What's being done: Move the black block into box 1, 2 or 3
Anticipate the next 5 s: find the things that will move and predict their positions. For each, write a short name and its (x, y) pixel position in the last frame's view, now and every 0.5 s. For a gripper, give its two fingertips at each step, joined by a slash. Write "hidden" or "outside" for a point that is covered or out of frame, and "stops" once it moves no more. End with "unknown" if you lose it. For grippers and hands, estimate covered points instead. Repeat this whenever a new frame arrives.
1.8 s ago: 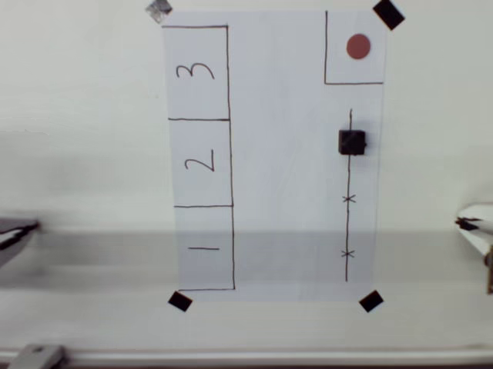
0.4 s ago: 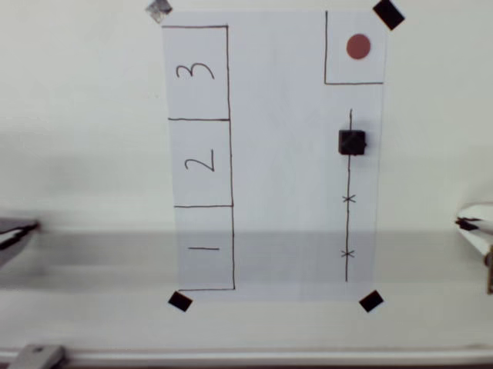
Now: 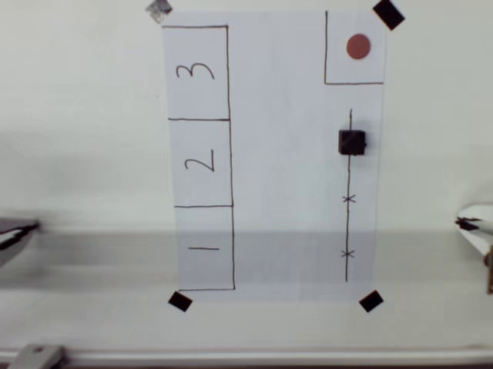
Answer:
gripper: (457, 217)/(457, 217) (457, 217)/(457, 217) (457, 217)/(457, 217) (457, 217)/(457, 217) (457, 217)/(457, 217) (457, 217)/(457, 217) (463, 221)/(462, 225) (449, 216)/(448, 227) (416, 190)/(415, 207) (381, 167)/(380, 194) (367, 154)/(368, 199)

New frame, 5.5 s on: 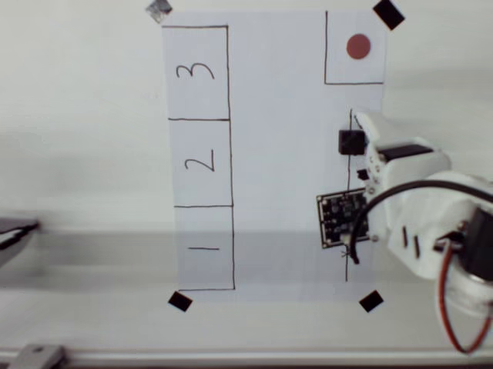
black block: (352, 142) (352, 142) (352, 142) (352, 142) (352, 142) (350, 152) (316, 170) (274, 184) (235, 183) (213, 172) (210, 165)
gripper: (357, 163)/(359, 207) (349, 167)/(353, 210) (350, 166)/(355, 207) (352, 155)/(356, 197) (350, 157)/(354, 197) (348, 155)/(348, 169) (318, 176)/(317, 190) (273, 190)/(272, 205) (238, 187)/(237, 201) (218, 178)/(216, 192) (214, 170)/(212, 185)

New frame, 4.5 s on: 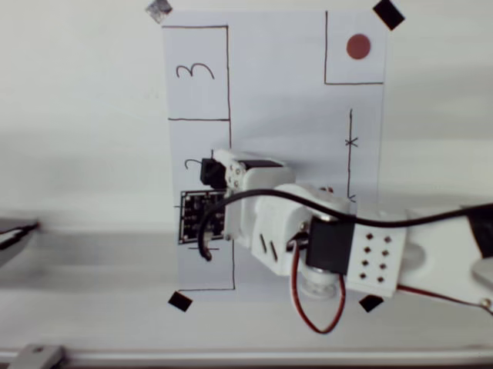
black block: (213, 172) (210, 165) (210, 158) stops
gripper: (218, 178)/(216, 192) (214, 170)/(212, 185) (214, 171)/(210, 211) (244, 183)/(240, 223) (284, 222)/(283, 238) (351, 237)/(351, 237) (400, 233)/(400, 233) (417, 225)/(417, 225) (428, 222)/(428, 222) (455, 215)/(455, 215) (458, 215)/(458, 215)

